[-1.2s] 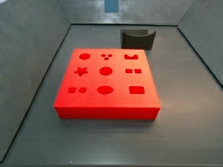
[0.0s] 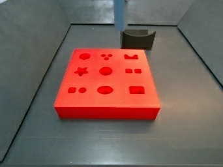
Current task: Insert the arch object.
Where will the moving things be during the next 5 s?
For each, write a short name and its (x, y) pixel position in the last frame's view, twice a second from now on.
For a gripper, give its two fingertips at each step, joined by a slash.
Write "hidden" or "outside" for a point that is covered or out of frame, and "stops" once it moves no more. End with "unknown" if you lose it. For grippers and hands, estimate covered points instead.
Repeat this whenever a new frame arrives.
blue arch peg: (121, 12) (128, 17) (129, 21) (127, 26) (130, 27) (137, 29) (138, 32) (137, 35) (139, 38) (139, 39) (136, 40)
gripper: outside (137, 9)/(124, 8) (136, 19)/(126, 16) (131, 25)/(124, 20) (132, 27)/(127, 22) (141, 29)/(138, 24) (140, 32)/(138, 26) (138, 36)/(136, 30) (141, 39)/(139, 33) (139, 40)/(139, 34) (137, 42)/(136, 36)

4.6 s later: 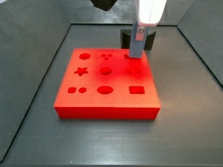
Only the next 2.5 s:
blue arch peg: (138, 39) (136, 41) (134, 41) (134, 41) (133, 45) (132, 52)
gripper: (139, 40)/(138, 34) (136, 42)/(135, 36) (135, 43)/(135, 36) (134, 43)/(133, 36) (133, 46)/(133, 40) (132, 53)/(132, 47)

